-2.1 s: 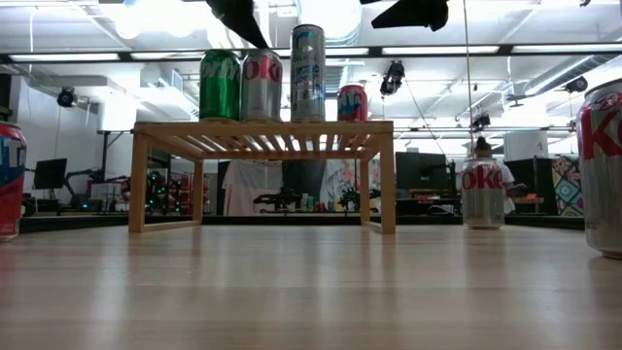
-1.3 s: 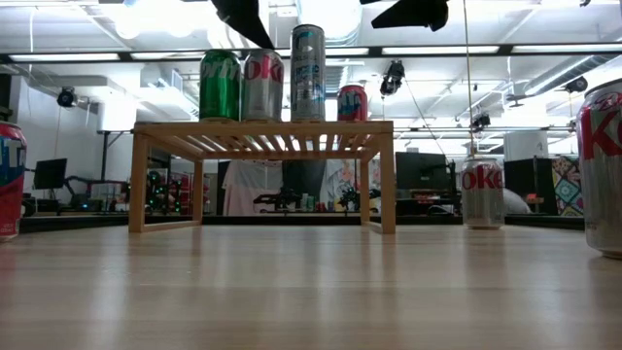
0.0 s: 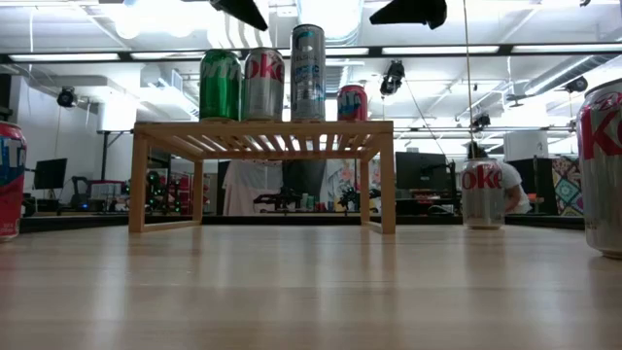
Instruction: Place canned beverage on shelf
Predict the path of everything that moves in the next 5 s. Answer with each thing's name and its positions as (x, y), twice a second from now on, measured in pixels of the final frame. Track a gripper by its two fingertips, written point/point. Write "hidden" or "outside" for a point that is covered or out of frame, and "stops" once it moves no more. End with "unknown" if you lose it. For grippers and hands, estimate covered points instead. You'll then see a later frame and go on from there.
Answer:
robot's left gripper: (263, 28)/(263, 28) outside outside outside outside outside outside outside outside stops
robot's right gripper: outside/(369, 20) outside outside/(361, 20) (363, 27)/(377, 49) (407, 61)/(425, 74) (436, 105)/(457, 104) (457, 125)/(482, 126) (456, 142)/(482, 142) (462, 154)/(488, 153) (474, 174)/(500, 171) (475, 181)/(497, 178)

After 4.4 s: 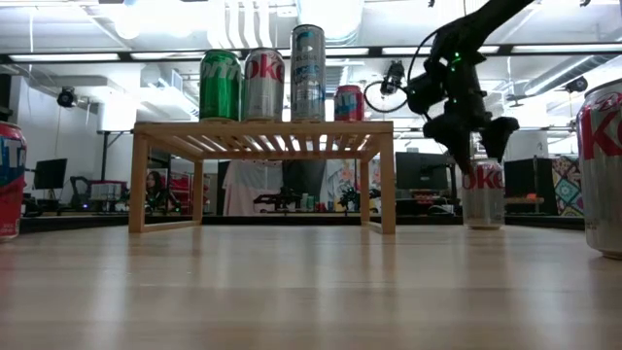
silver Diet Coke can: (483, 193) (484, 186) (473, 164) (420, 84) (367, 25) (312, 46) (258, 67) (228, 55) (222, 41) (213, 8) (213, 0)
robot's left gripper: outside outside outside outside outside (227, 19)/outside (231, 64)/(226, 53) (232, 69)/(230, 60) (230, 66)/(230, 60) outside outside
robot's right gripper: (470, 169)/(496, 167) (474, 181)/(498, 178) (477, 152)/(498, 151) (442, 59)/(460, 75) outside/(385, 29) (308, 24)/(321, 50) (263, 46)/(282, 64) (236, 28)/(258, 49) (228, 4)/(255, 33) outside outside

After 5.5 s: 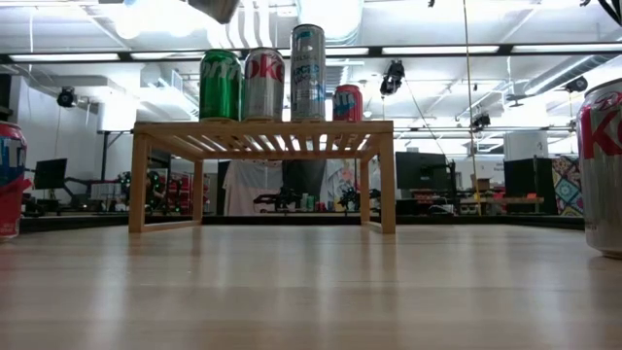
silver Diet Coke can: (216, 0) hidden hidden hidden hidden hidden hidden (288, 0) stops
robot's right gripper: outside outside outside outside outside outside outside (293, 17)/(306, 27) (305, 37)/(316, 44) stops

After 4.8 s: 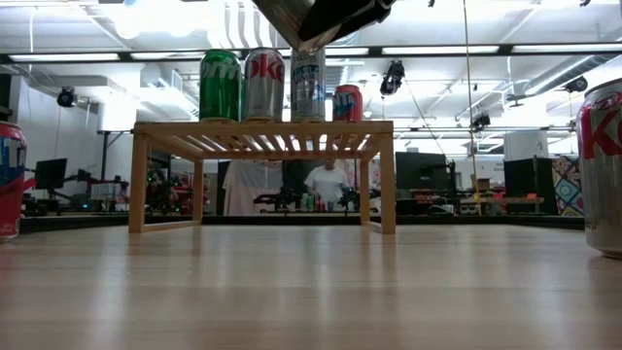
silver Diet Coke can: (291, 0) (291, 0) (291, 0) (289, 0) (281, 0) hidden (259, 18) (262, 24) (265, 34) (268, 48) (267, 59)
robot's left gripper: outside outside outside outside outside outside outside (261, 16)/(263, 19) (260, 20)/(261, 20) (265, 35)/(266, 36) (264, 44)/(265, 45)
robot's right gripper: (306, 36)/(316, 43) (306, 36)/(316, 43) (305, 36)/(316, 43) (309, 41)/(318, 46) (304, 28)/(317, 38) outside outside outside/(384, 3) outside/(387, 6) outside/(389, 9) outside/(387, 12)

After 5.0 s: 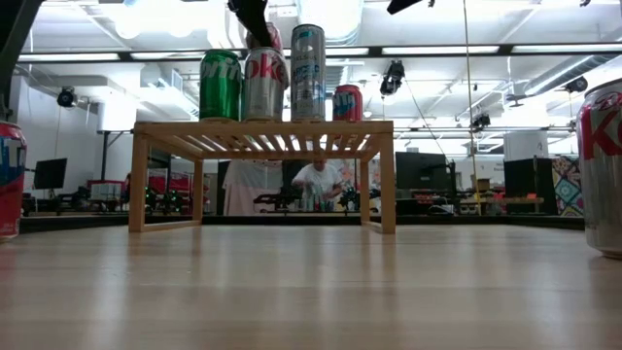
silver Diet Coke can: (267, 58) (266, 61) (266, 63) (266, 65) (264, 67) (263, 69) (261, 69) (261, 70) (263, 75) (265, 79) (267, 84)
robot's left gripper: (264, 44)/(265, 45) (262, 46)/(266, 46) (259, 53)/(263, 53) (263, 51)/(268, 50) (261, 53)/(266, 53) (258, 55)/(264, 54) (259, 54)/(263, 54) (260, 55)/(260, 56) (264, 63)/(264, 65) (268, 72)/(268, 74) (270, 72)/(270, 75)
robot's right gripper: outside/(388, 12) (381, 12)/(382, 24) stops

